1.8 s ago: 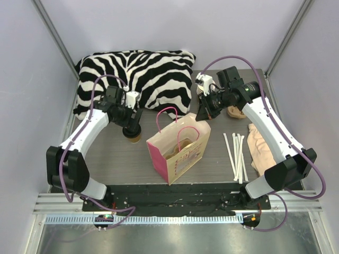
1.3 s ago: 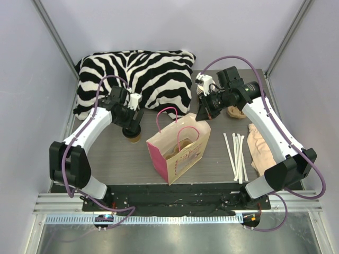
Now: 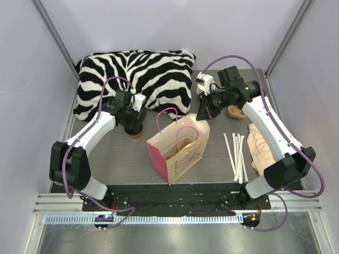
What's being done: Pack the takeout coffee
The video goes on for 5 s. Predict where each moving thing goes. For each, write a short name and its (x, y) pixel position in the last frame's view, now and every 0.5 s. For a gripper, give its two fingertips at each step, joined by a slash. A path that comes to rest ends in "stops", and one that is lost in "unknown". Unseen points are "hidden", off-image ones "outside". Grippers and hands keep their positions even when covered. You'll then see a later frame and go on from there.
brown coffee cup with black lid: (135, 131) (138, 111) (144, 84) (180, 96) (180, 125) (180, 132) (180, 140) (180, 143) (178, 144) (174, 144) (174, 144)
robot's left gripper: (128, 124)/(140, 130) (127, 123)/(138, 129) (132, 72)/(145, 78) (168, 87)/(175, 102) (173, 113)/(178, 127) (178, 128)/(181, 143) (177, 133)/(178, 148) (178, 133)/(179, 149) (176, 134)/(177, 149) (172, 134)/(173, 150) (172, 134)/(173, 150)
robot's right gripper: (197, 118)/(197, 118) (197, 118)/(197, 118) (197, 118)/(197, 118) (197, 118)/(197, 118) (197, 119)/(197, 119) (196, 123)/(197, 122) (193, 114)/(200, 106) (182, 123)/(183, 113) (182, 121)/(182, 121) (183, 127)/(186, 120) (178, 128)/(179, 124)

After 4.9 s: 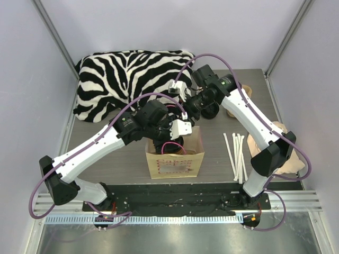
brown coffee cup with black lid: (174, 144) (171, 143) (166, 142) hidden hidden (169, 146) (172, 147) (171, 148) (173, 149) hidden hidden
pink and tan paper bag: (175, 149) (173, 146) (169, 145) (166, 148) (167, 148) (167, 151) (165, 154) (164, 155) (164, 154) (167, 145) (168, 139)
brown pulp cup carrier: (175, 152) (175, 150) (173, 149) (171, 148) (171, 145) (172, 146) hidden hidden hidden hidden hidden
robot's left gripper: (172, 134)/(173, 150) (170, 129)/(173, 145) (163, 133)/(166, 148) (162, 141)/(163, 157) (161, 145)/(161, 160) (168, 142)/(169, 157) (169, 144)/(170, 159) (169, 146)/(170, 160) (170, 145)/(171, 160) (172, 141)/(173, 156) (174, 138)/(174, 153)
robot's right gripper: (177, 129)/(179, 122) (179, 122)/(179, 122) (177, 126)/(177, 126) (175, 125)/(175, 125) (176, 121)/(176, 121) (173, 130)/(173, 130) (172, 131)/(172, 131) (172, 131)/(172, 131) (173, 132)/(173, 132) (174, 128)/(174, 128) (175, 123)/(175, 123)

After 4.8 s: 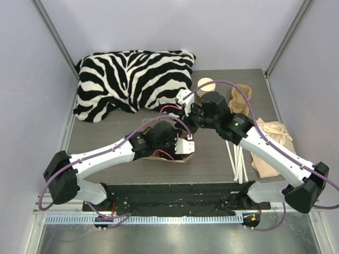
pink and tan paper bag: (168, 140) (168, 137) (170, 133) (170, 132) (170, 132) (168, 133) (166, 136) stops
robot's left gripper: (174, 139)/(174, 153) (175, 137)/(175, 151) (178, 135)/(177, 148) (178, 132)/(177, 146) (172, 132)/(173, 147) (167, 132)/(170, 151) (167, 131)/(170, 150) (169, 129)/(171, 148) (169, 134)/(170, 148) stops
robot's right gripper: (175, 124)/(175, 124) (175, 121)/(175, 121) (177, 118)/(177, 118) (177, 117)/(177, 117) (177, 117)/(177, 117) (176, 118)/(176, 118) (176, 118)/(176, 117) (176, 118)/(176, 118) (175, 120)/(175, 120) (175, 118)/(175, 118) (176, 117)/(176, 117)

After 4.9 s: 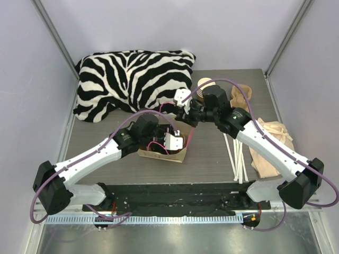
brown coffee cup with black lid: hidden hidden hidden hidden (144, 106) (123, 119) (122, 134) stops
pink and tan paper bag: (166, 138) (166, 137) (170, 134) (174, 131) (176, 129) stops
brown pulp cup carrier: (171, 140) (171, 139) (172, 137) (174, 135) (174, 132) stops
robot's left gripper: (170, 133)/(169, 147) (170, 133)/(169, 147) (168, 126)/(166, 141) (159, 110)/(159, 127) (136, 94)/(141, 111) (113, 115)/(121, 127) (120, 127)/(130, 134) (122, 127)/(131, 134) (117, 124)/(131, 132) (113, 125)/(129, 130) (115, 126)/(129, 129)
robot's right gripper: (176, 117)/(176, 117) (175, 117)/(175, 117) (178, 115)/(178, 115) (184, 113)/(185, 112) (190, 111)/(190, 111) (191, 112)/(191, 112) stops

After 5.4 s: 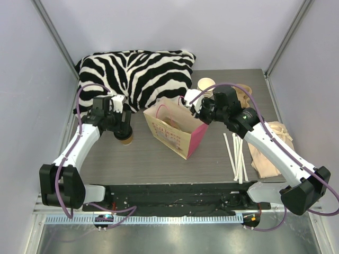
brown coffee cup with black lid: (124, 135) (124, 135) (125, 135) (125, 135) (125, 135) (124, 126) (135, 121) (161, 120) (169, 125) (173, 132) (172, 141)
pink and tan paper bag: (176, 128) (176, 128) (176, 128) (176, 128) (176, 128) (176, 128) (177, 129) (177, 131) (175, 132) (170, 137) (166, 144)
brown pulp cup carrier: (174, 130) (174, 130) (174, 130) (174, 130) (174, 130) (174, 130) (176, 132) (181, 135) (179, 138) (174, 142) (171, 145)
robot's left gripper: (116, 126)/(130, 129) (117, 127)/(130, 131) (117, 127)/(130, 131) (116, 128)/(130, 132) (116, 128)/(130, 131) (116, 129)/(128, 132) (116, 82)/(130, 89) (154, 103)/(162, 118) (165, 115)/(169, 132) (172, 122)/(173, 139) (170, 135)/(169, 151)
robot's right gripper: (193, 113)/(193, 112) (193, 113)/(193, 113) (193, 112)/(193, 112) (192, 112)/(192, 112) (192, 112)/(192, 112) (192, 112)/(192, 112) (192, 112)/(192, 112) (189, 113)/(189, 112) (185, 112)/(185, 112) (179, 118)/(179, 118) (176, 125)/(176, 125)

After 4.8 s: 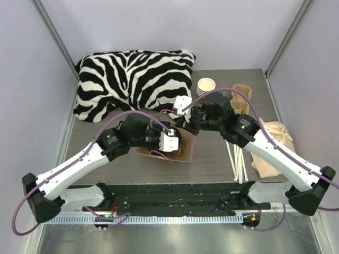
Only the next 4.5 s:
brown coffee cup with black lid: (173, 138) (171, 145) (172, 147) (176, 144) (176, 144) (174, 145) (173, 143) (173, 143) hidden hidden
pink and tan paper bag: (167, 141) (164, 147) (164, 148) (167, 150) (167, 150) (165, 151) (164, 151) (162, 151) (166, 142) (166, 132)
robot's left gripper: (171, 131)/(170, 147) (170, 142)/(167, 158) (172, 143)/(169, 158) (175, 139)/(172, 154) (176, 139)/(172, 154) (174, 141)/(170, 155) (173, 139)/(171, 154) (173, 141)/(171, 155) (175, 137)/(172, 151) (177, 130)/(175, 144)
robot's right gripper: (176, 123)/(176, 123) (176, 126)/(176, 126) (175, 131)/(175, 131) (174, 132)/(174, 132) (172, 131)/(172, 131) (172, 132)/(172, 132) (171, 133)/(171, 132) (170, 132)/(170, 132) (173, 123)/(173, 123) (176, 113)/(176, 113)

